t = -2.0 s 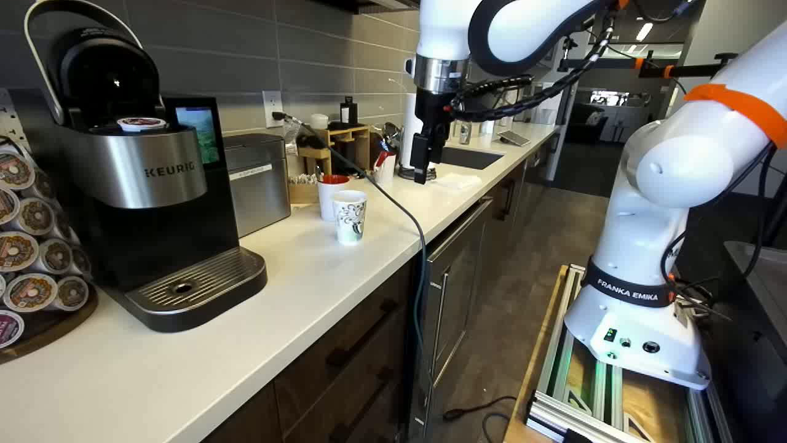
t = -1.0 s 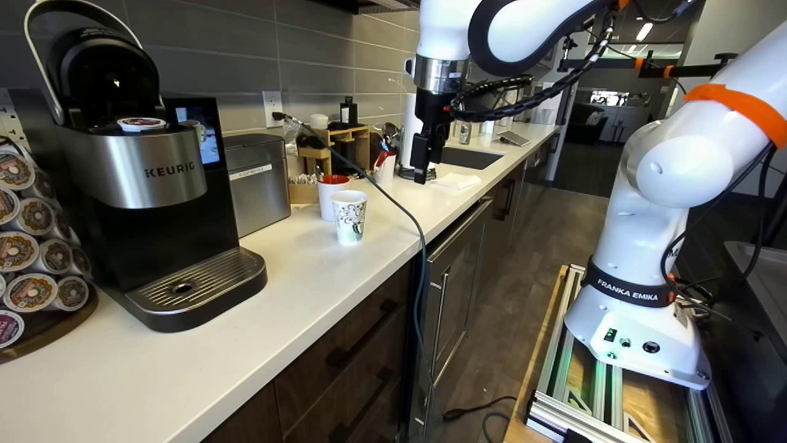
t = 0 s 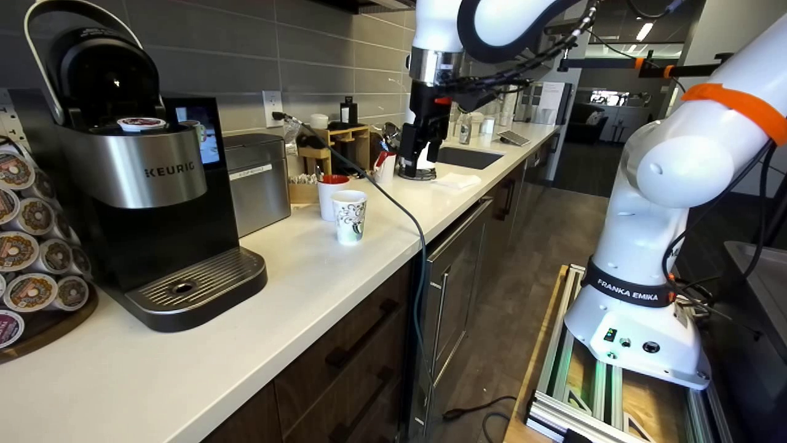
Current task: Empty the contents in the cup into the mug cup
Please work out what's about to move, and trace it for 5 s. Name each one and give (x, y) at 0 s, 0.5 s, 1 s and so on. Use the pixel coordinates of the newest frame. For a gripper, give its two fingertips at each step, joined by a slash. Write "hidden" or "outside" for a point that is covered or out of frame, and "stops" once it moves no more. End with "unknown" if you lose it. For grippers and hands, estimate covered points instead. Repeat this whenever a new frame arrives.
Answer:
patterned paper cup: (350, 217) (350, 217) (350, 217) (350, 217) (350, 217) (350, 217) (352, 215) (361, 205) (371, 195) (378, 179) (381, 151)
gripper: (430, 162)/(411, 176) (400, 155)/(369, 156) (396, 154)/(364, 153) (382, 161)/(346, 156) (379, 183)/(342, 180) (384, 197)/(350, 197) (373, 206)/(353, 206) (364, 201)/(362, 201) (372, 189)/(370, 189) (402, 170)/(401, 170) (413, 144)/(412, 144)

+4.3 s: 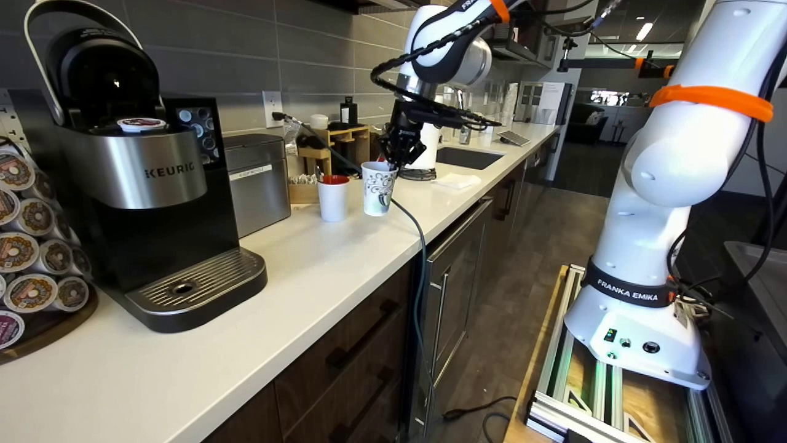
patterned paper cup: (378, 188) (380, 160) (383, 132) (395, 114) (415, 113) (423, 94) hidden (379, 54) (369, 40) hidden hidden
gripper: (392, 179)/(391, 178) (415, 153)/(413, 153) (402, 126)/(401, 125) (412, 105)/(410, 105) (424, 114)/(423, 114) (434, 82)/(433, 82) (417, 56)/(416, 56) (408, 55)/(407, 56) (393, 32)/(392, 33) (384, 18)/(383, 19) (378, 9)/(378, 10)

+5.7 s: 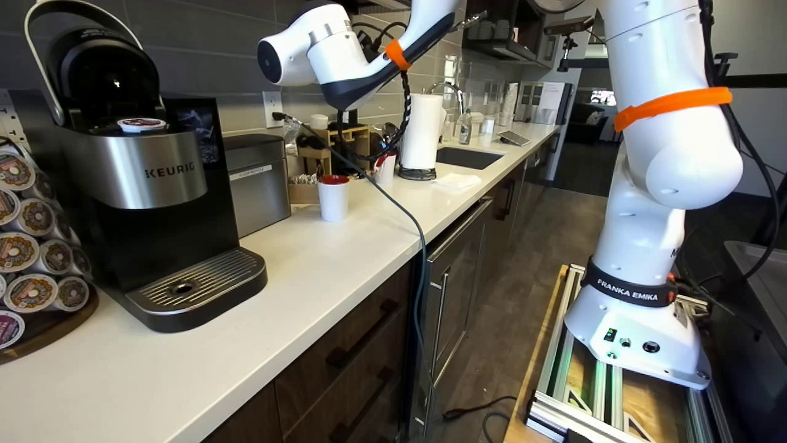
patterned paper cup: (364, 47) (382, 76) (398, 105) (404, 125) (397, 140) (389, 153) (395, 161) (404, 165) (398, 169) (393, 172) (389, 179)
gripper: (373, 55)/(372, 56) (389, 89)/(388, 90) (410, 96)/(409, 97) (418, 115)/(417, 115) (413, 135)/(411, 134) (403, 151)/(402, 150) (409, 160)/(408, 159) (417, 163)/(416, 163) (413, 162)/(412, 161) (405, 165)/(404, 165) (403, 175)/(402, 175)

